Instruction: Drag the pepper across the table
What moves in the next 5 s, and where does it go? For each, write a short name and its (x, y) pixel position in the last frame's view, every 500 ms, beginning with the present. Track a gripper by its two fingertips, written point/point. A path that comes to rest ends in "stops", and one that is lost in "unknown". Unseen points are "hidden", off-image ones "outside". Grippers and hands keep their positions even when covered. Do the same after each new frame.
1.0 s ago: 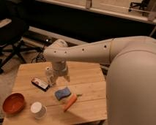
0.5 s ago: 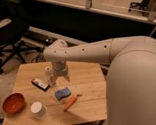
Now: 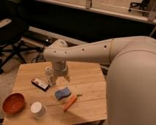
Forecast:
orange pepper: (71, 102) (71, 102) (71, 102) (71, 102) (71, 102) (71, 102) (71, 102) (71, 102) (74, 98) (76, 94) (76, 88)
robot gripper: (54, 82)/(69, 82) (54, 82)/(69, 82) (55, 83)/(70, 82) (60, 85)/(73, 86) (66, 92)/(78, 94) (67, 94)/(77, 97) (68, 97)/(77, 99) (69, 98)/(77, 100) (72, 95)/(79, 97) (73, 91)/(80, 92) (73, 86)/(80, 87)

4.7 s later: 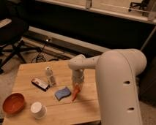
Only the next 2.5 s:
orange pepper: (76, 92) (76, 86) (75, 81) (74, 77) (70, 76) (67, 75)
robot gripper: (74, 89)/(81, 90) (73, 84)/(80, 85) (73, 78)/(79, 79) (71, 75)/(77, 76) (67, 73)/(73, 74) (65, 72)/(71, 73)

